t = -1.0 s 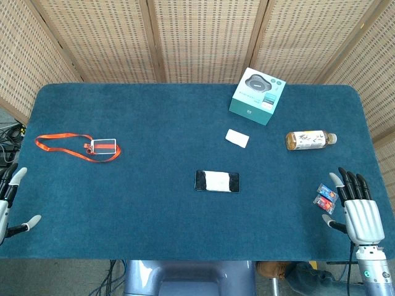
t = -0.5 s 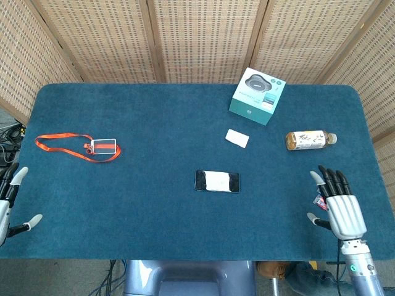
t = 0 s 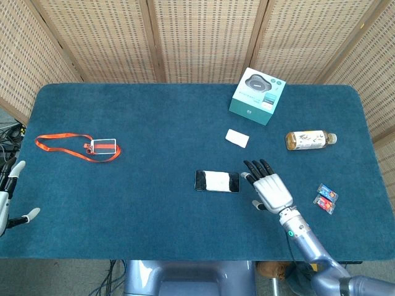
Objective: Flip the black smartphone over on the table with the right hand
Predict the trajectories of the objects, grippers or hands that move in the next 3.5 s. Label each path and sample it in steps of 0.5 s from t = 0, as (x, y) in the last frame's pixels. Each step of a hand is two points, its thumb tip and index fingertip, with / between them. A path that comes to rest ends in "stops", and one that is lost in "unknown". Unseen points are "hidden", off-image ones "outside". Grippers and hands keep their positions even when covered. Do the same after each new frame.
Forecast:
black smartphone: (217, 181) (217, 181) (217, 181) (217, 181) (217, 181) (218, 172) (218, 165) (218, 160)
left robot hand: (39, 209)/(24, 162) (39, 205)/(24, 158) (38, 205)/(23, 158) (36, 205)/(20, 158) (36, 205)/(19, 157) (35, 204)/(18, 157) (34, 203)/(15, 156) (32, 202)/(14, 155)
right robot hand: (253, 202)/(241, 174) (228, 196)/(218, 175) (225, 195)/(212, 173) (223, 193)/(210, 171) (222, 192)/(209, 171) (225, 179)/(215, 163) (225, 165)/(216, 150) (225, 155)/(217, 141)

